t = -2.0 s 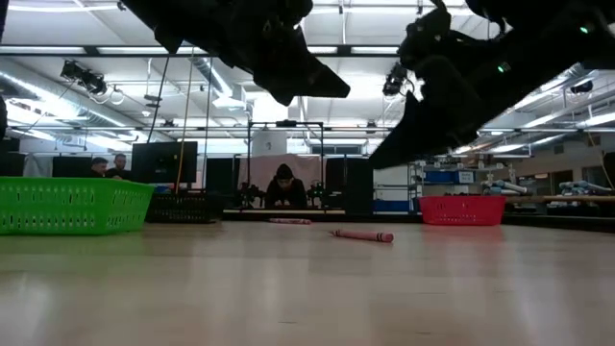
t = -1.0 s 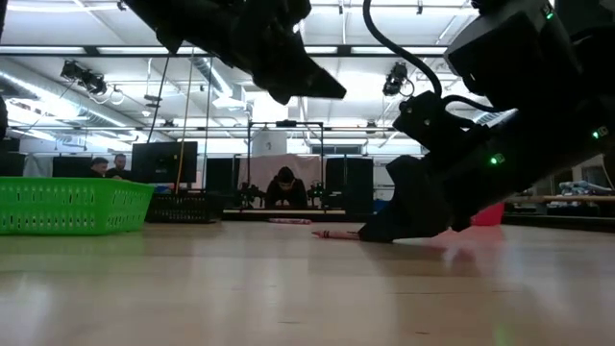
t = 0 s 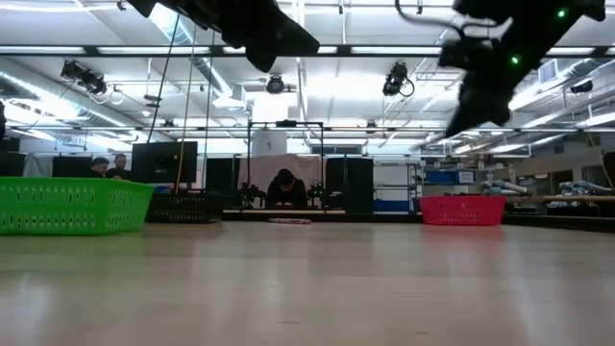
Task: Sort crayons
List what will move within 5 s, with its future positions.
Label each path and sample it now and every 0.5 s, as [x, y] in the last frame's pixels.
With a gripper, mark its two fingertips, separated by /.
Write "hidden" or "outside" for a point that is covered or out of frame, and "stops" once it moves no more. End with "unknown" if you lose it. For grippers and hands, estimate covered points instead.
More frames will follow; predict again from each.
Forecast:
red crayon: [440, 137] [454, 171] [449, 183] hidden hidden hidden hidden hidden hidden hidden hidden
red crayon: [290, 221] [290, 221] [290, 221] [290, 221] [290, 221] [290, 221] [290, 221] [289, 221] [286, 214] [330, 126] [376, 45]
robot's left gripper: [318, 47]/[318, 47] [319, 45]/[319, 45] [319, 45]/[319, 45] [310, 69]/[310, 69] [298, 171]/[300, 169] [300, 208]/[300, 211] [296, 211]/[296, 213] [293, 222]/[293, 223] [288, 224]/[288, 224] [315, 145]/[315, 145] [379, 44]/[380, 43]
robot's right gripper: [440, 135]/[441, 133] [467, 163]/[467, 161] [455, 176]/[455, 174] [451, 176]/[453, 171] [382, 62]/[383, 69] [388, 42]/[387, 50] [388, 41]/[387, 48] [388, 41]/[387, 48] [390, 21]/[388, 30] outside outside

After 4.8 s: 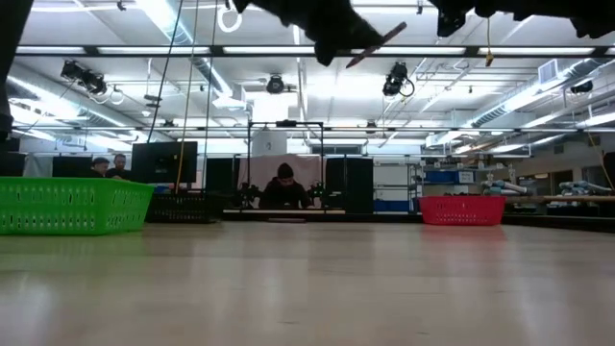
red crayon: [376, 45] hidden hidden hidden hidden hidden hidden [434, 126] [446, 180] hidden hidden
robot's left gripper: [372, 51]/[372, 49] [388, 13]/[389, 12] outside outside outside outside [320, 50]/[320, 38] [311, 133]/[314, 126] [312, 125]/[314, 117] [314, 123]/[317, 114] [299, 144]/[306, 140]
robot's right gripper: outside outside outside outside outside outside [415, 50]/[416, 50] [436, 137]/[437, 136] [455, 195]/[455, 194] [465, 211]/[465, 209] [409, 157]/[414, 157]

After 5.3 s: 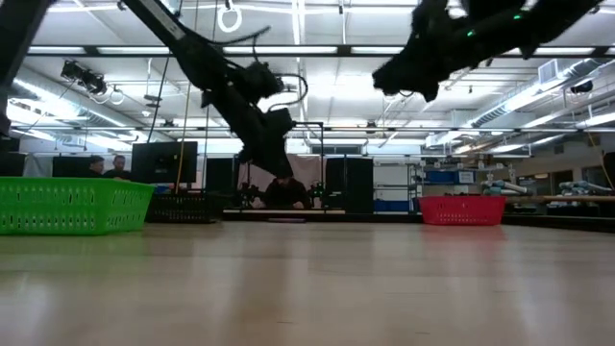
dark purple crayon: [286, 220] [286, 220] [286, 220] [281, 221] [277, 222] [273, 223] stops
robot's left gripper: [286, 175]/[291, 173] [294, 205]/[297, 206] [282, 220]/[285, 220] [282, 224]/[282, 225] [281, 228]/[281, 229] [276, 230]/[277, 231] [281, 212]/[283, 212] [299, 209]/[302, 206] [316, 205]/[321, 205] [304, 224]/[310, 225] [303, 227]/[306, 227]
robot's right gripper: [372, 83]/[374, 91] [375, 47]/[376, 58] [375, 50]/[375, 59] [375, 50]/[375, 60] [376, 46]/[375, 57] [383, 24]/[381, 36] [385, 18]/[382, 31] [385, 20]/[382, 33] [385, 21]/[382, 34] [386, 15]/[383, 28] [386, 13]/[383, 27]

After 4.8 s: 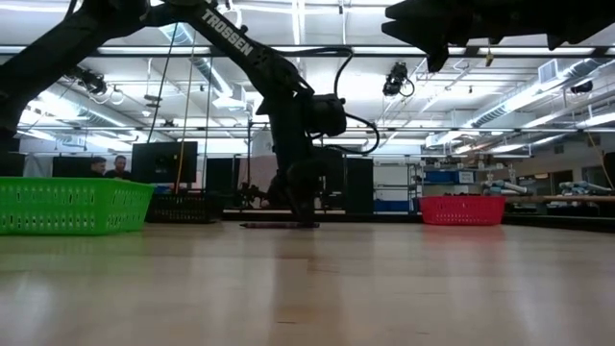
dark purple crayon: [269, 225] [269, 225] [269, 225] [269, 225] [269, 225] [269, 225] [269, 225] [269, 225] [269, 225] [261, 219] [219, 196]
black crayon: [293, 225] [290, 225] [279, 190] [236, 164] [195, 182] hidden hidden hidden hidden hidden hidden
robot's left gripper: [303, 226]/[309, 227] [303, 227]/[304, 227] [295, 199]/[296, 199] [241, 154]/[240, 154] [194, 203]/[194, 204] [192, 212]/[192, 213] [253, 145]/[254, 140] [284, 198]/[284, 198] [277, 230]/[278, 231] [276, 232]/[276, 232] [227, 176]/[227, 176]
robot's right gripper: [386, 13]/[383, 26] [386, 13]/[383, 27] [387, 12]/[383, 26] [388, 25]/[384, 38] [390, 39]/[387, 52] [387, 38]/[385, 51] [387, 33]/[385, 46] [391, 7]/[387, 23] [391, 4]/[387, 20] [391, 5]/[387, 20] [389, 19]/[386, 32]

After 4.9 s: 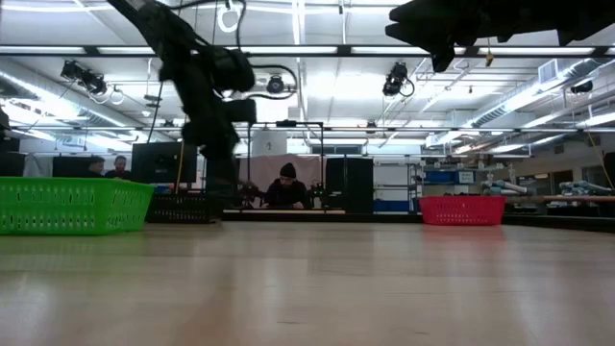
dark purple crayon: [227, 196] [188, 195] hidden hidden hidden hidden hidden hidden hidden hidden hidden
robot's left gripper: [243, 185]/[242, 185] [193, 191]/[194, 191] [196, 197]/[198, 198] [199, 119]/[202, 113] [175, 63]/[175, 50] [167, 75]/[163, 61] [168, 71]/[161, 56] [145, 41]/[132, 31] [152, 84]/[152, 84] stops
robot's right gripper: [390, 16]/[387, 29] [389, 22]/[386, 35] [388, 22]/[386, 34] outside outside/[450, 4] [474, 49]/[470, 59] [486, 81]/[480, 88] [481, 88]/[478, 91] stops

